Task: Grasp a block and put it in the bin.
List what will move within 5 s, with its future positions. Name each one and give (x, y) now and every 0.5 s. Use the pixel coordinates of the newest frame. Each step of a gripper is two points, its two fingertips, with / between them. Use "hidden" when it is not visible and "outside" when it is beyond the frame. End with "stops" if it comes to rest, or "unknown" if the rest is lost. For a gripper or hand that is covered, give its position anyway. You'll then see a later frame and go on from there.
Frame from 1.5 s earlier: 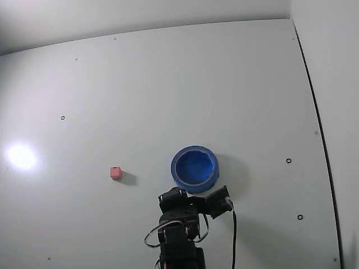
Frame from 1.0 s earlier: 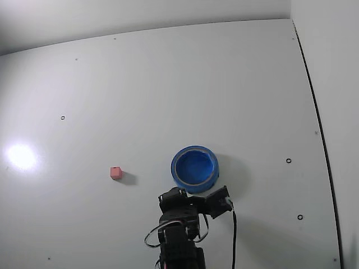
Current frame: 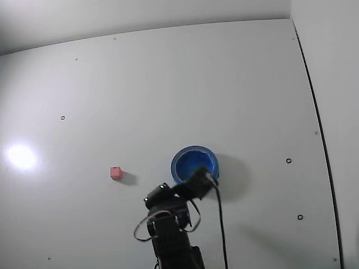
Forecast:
gripper: (166, 190)/(166, 190) (136, 185)/(135, 184) (123, 179)/(109, 177) (117, 170)/(103, 168) (117, 170)/(104, 168) (120, 174)/(113, 173) (123, 163)/(116, 161) (143, 143)/(139, 136) (184, 146)/(182, 139) (197, 158)/(195, 151) (197, 158)/(195, 150)

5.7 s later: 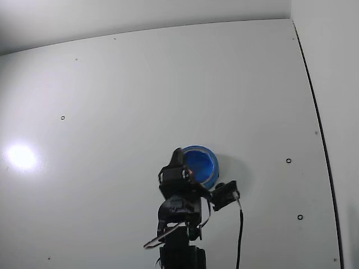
gripper: (178, 147)/(178, 147) (155, 184)/(155, 184) (159, 185)/(159, 185) (185, 180)/(185, 180) stops

